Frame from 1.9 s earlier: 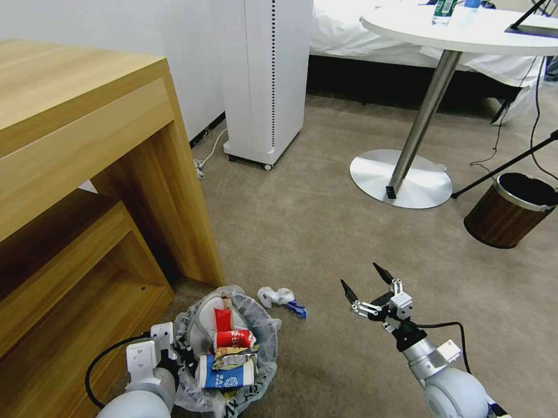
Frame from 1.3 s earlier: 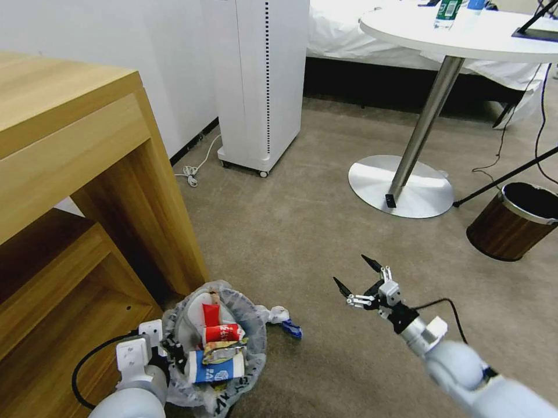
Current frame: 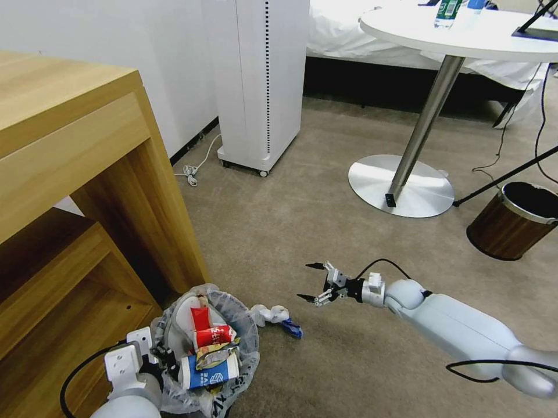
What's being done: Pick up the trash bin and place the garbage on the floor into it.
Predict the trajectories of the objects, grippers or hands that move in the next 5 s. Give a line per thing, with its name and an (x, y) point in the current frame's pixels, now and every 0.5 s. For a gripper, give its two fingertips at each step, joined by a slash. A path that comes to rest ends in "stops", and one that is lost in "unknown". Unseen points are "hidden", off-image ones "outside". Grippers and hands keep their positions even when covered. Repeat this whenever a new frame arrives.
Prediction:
crumpled white and blue plastic bag: (276, 319) (276, 319) (276, 319) (276, 319) (276, 319) (276, 319) (276, 315) (278, 303) (280, 291) (261, 291) (227, 300)
robot's right gripper: (309, 264)/(300, 293) (280, 266)/(273, 294) (277, 284)/(269, 311) (276, 294)/(267, 321) (281, 298)/(272, 324) (279, 302)/(270, 328) (276, 305)/(268, 327) (273, 313)/(270, 320) (270, 309)/(269, 309) (285, 260)/(284, 261) (224, 278)/(224, 279)

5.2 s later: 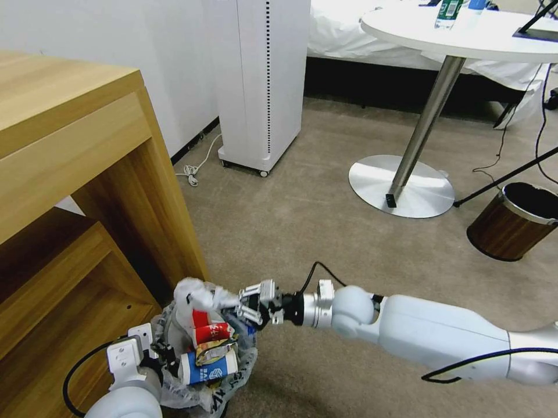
trash bin with plastic liner: (204, 352) (206, 355) (209, 358) (210, 359) (211, 360) (212, 361) (215, 356) (220, 353) (226, 349) (226, 344) (224, 336)
crumpled white and blue plastic bag: (214, 303) (213, 317) (212, 331) (213, 339) (216, 347) (218, 352) (221, 346) (228, 341) (233, 335) (231, 327) (226, 314)
robot's left gripper: (159, 342)/(159, 342) (163, 348)/(163, 348) (164, 352)/(164, 352) (165, 352)/(165, 352) (165, 353)/(165, 353) (167, 355)/(167, 354) (171, 345)/(172, 345) (176, 341)/(176, 341) (184, 337)/(185, 337) (188, 337)/(188, 337) (186, 339)/(192, 338)
robot's right gripper: (211, 301)/(211, 302) (211, 322)/(211, 324) (208, 335)/(208, 336) (209, 324)/(205, 341) (210, 301)/(200, 341) (207, 287)/(195, 333) (281, 224)/(263, 259) (333, 235)/(313, 264) (358, 245)/(334, 271) (356, 247)/(333, 272) (352, 251)/(329, 277)

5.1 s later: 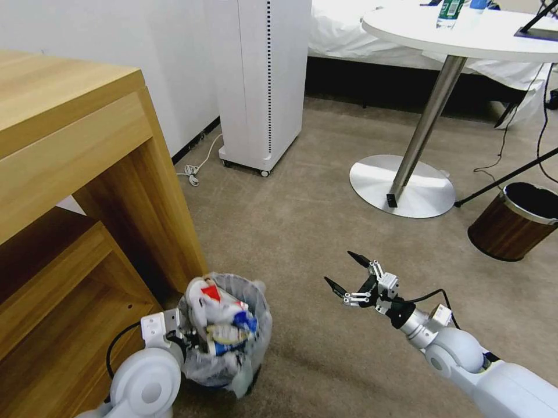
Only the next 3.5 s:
robot's left gripper: (183, 334)/(194, 331) (164, 332)/(198, 322) (146, 327)/(189, 316) (137, 307)/(182, 296) (134, 288)/(179, 275) (137, 288)/(182, 274) stops
robot's right gripper: (350, 252)/(327, 278) (348, 256)/(325, 282) (357, 250)/(332, 273) (413, 241)/(378, 255) (456, 260)/(412, 261) (470, 273)/(422, 270) (482, 269)/(432, 265) (481, 269)/(431, 265)

